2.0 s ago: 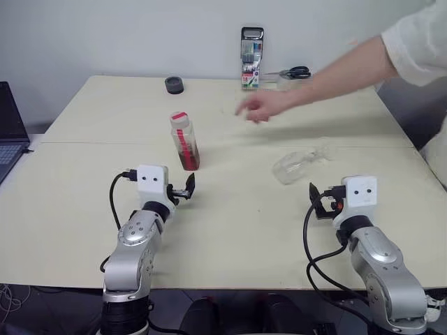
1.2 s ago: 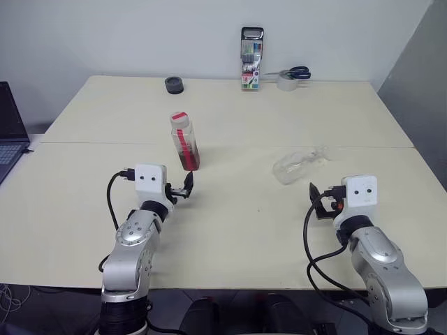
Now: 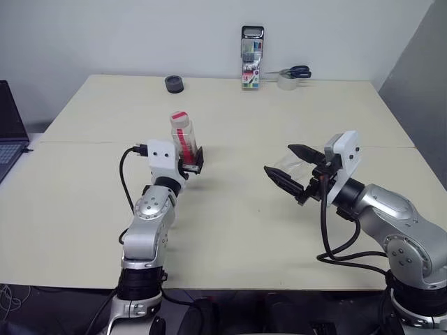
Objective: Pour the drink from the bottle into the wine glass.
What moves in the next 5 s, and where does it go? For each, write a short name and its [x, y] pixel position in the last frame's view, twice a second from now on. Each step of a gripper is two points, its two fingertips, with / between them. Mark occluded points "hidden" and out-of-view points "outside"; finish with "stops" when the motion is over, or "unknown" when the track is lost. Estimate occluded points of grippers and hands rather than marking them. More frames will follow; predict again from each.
clear bottle with red stripe: [186, 143] [186, 143] [185, 143] [190, 143] [222, 149] [248, 157] [251, 158] [254, 159] [252, 162] [248, 169] [255, 170]
bottle cap with red stripe: [180, 119] [180, 119] [179, 118] [184, 118] [223, 124] [251, 129] [254, 130] [259, 131] [257, 132] [251, 140] [257, 139]
left gripper: [166, 144]/[202, 147] [163, 127]/[196, 128] [166, 128]/[197, 128] [177, 128]/[197, 130] [212, 131]/[233, 139] [241, 135]/[256, 151] [244, 135]/[258, 153] [248, 137]/[264, 154] [249, 138]/[263, 156] [249, 146]/[259, 167] [255, 146]/[264, 166]
right gripper: [264, 166]/[288, 146] [261, 167]/[285, 147] [264, 165]/[288, 146] [266, 162]/[292, 143] [257, 150]/[284, 131] [242, 138]/[270, 119] [235, 143]/[265, 126] [237, 133]/[260, 119] [242, 133]/[256, 122] [238, 150]/[249, 130] [257, 162]/[271, 132]

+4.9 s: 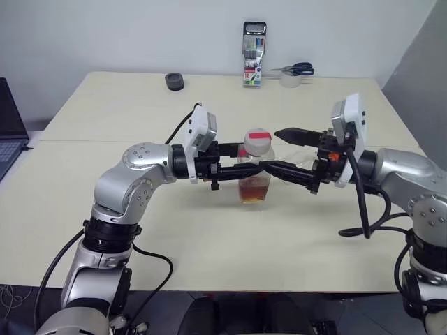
clear bottle with red stripe: [256, 170] [254, 170] [253, 170] [250, 165] [246, 174] [251, 167] stops
bottle cap with red stripe: [258, 140] [256, 139] [254, 138] [249, 133] [246, 145] [252, 138] stops
left gripper: [255, 146]/[265, 166] [254, 147]/[263, 167] [252, 147]/[262, 168] [250, 144]/[259, 165] [245, 153]/[255, 171] [248, 146]/[259, 164] stops
right gripper: [259, 163]/[274, 133] [250, 156]/[262, 129] [241, 148]/[250, 125] [231, 137]/[237, 117] [255, 141]/[279, 116] [235, 141]/[260, 121] [239, 137]/[254, 124] [243, 141]/[261, 123] [246, 146]/[268, 122] [234, 147]/[258, 122] [238, 141]/[253, 124]

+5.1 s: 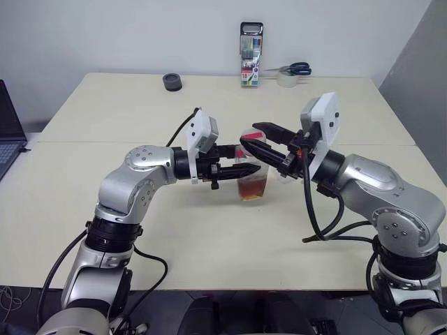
clear bottle with red stripe: [253, 167] [252, 170] [255, 171] [252, 169] [197, 121] [174, 123] [164, 132] [158, 138] stops
bottle cap with red stripe: [253, 139] [290, 110] [344, 202] [344, 201] [344, 201] [344, 201] [344, 201] [344, 201] hidden [344, 201] [344, 201]
left gripper: [251, 148]/[261, 167] [251, 149]/[261, 169] [254, 151]/[264, 172] [251, 149]/[261, 168] [187, 110]/[206, 114] [161, 112]/[182, 113] [153, 122]/[172, 121] [141, 137]/[171, 136] [153, 170]/[185, 176] [217, 158]/[237, 181] [224, 162]/[243, 185]
right gripper: [240, 139]/[252, 124] [277, 105]/[291, 97] [336, 196]/[351, 193] [334, 178]/[366, 176] [280, 168]/[304, 144] [258, 165]/[277, 137] [254, 163]/[274, 134] [257, 167]/[277, 139] [288, 188]/[309, 163] [332, 177]/[346, 150] [323, 166]/[327, 141]

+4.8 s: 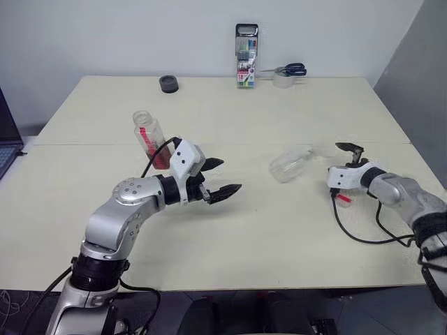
clear wine glass: [300, 163] [300, 163] [299, 162] [295, 158] [271, 133] [246, 128] [238, 136] stops
left gripper: [224, 161]/[242, 185] [225, 162]/[244, 185] [224, 161]/[243, 184] [219, 165]/[238, 187] [191, 178]/[216, 195] [167, 192]/[197, 205] [165, 190]/[195, 202] [162, 176]/[194, 183] [142, 168]/[176, 168] [126, 163]/[162, 161] [129, 155]/[165, 154]
right gripper: [328, 170]/[335, 144] [314, 160]/[316, 137] [314, 155]/[313, 143] [312, 149]/[310, 141] [276, 142]/[279, 137] [243, 148]/[249, 145] [229, 161]/[248, 152] [244, 180]/[268, 163] [262, 197]/[282, 171] [260, 194]/[280, 164] [259, 184]/[280, 155]

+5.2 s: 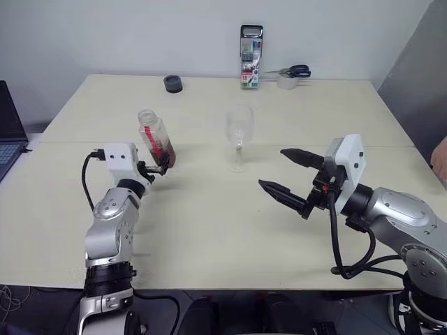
clear bottle with red stripe: [155, 140] [154, 140] [153, 140] [154, 137] [168, 96] [188, 97] [193, 92] [198, 88] [199, 85] [197, 81] [196, 78]
left gripper: [131, 152]/[167, 151] [136, 148]/[165, 147] [140, 145]/[163, 143] [143, 140]/[164, 140] [165, 89]/[184, 98] [179, 83]/[193, 103] [187, 78]/[196, 100] [196, 72]/[199, 98] [199, 69]/[199, 97] [198, 66]/[196, 94] [197, 64]/[193, 91]
right gripper: [258, 180]/[280, 151] [260, 180]/[282, 152] [261, 181]/[284, 152] [265, 174]/[288, 148] [262, 150]/[289, 128] [258, 144]/[285, 121] [257, 148]/[284, 123] [255, 152]/[283, 126] [255, 155]/[282, 128] [256, 157]/[282, 131] [256, 160]/[282, 134]

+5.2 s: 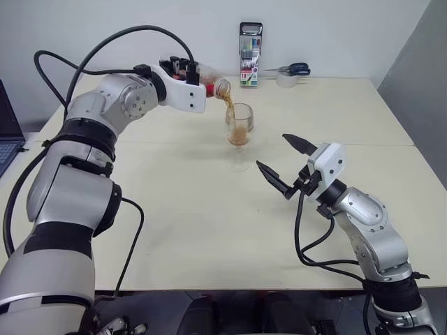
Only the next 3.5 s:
clear bottle with red stripe: [196, 77] [196, 74] [196, 72] [196, 71] [197, 72] [177, 90] [152, 124] [149, 142]
left gripper: [197, 63]/[192, 90] [198, 60]/[192, 87] [198, 57]/[191, 85] [198, 56]/[192, 84] [194, 58]/[196, 84] [168, 85]/[185, 97] [141, 128]/[163, 127] [139, 145]/[160, 144]
right gripper: [256, 161]/[282, 135] [256, 161]/[282, 135] [256, 161]/[282, 134] [256, 160]/[283, 134] [257, 160]/[283, 133] [252, 176]/[274, 143] [246, 198]/[263, 159] [247, 195]/[265, 157]

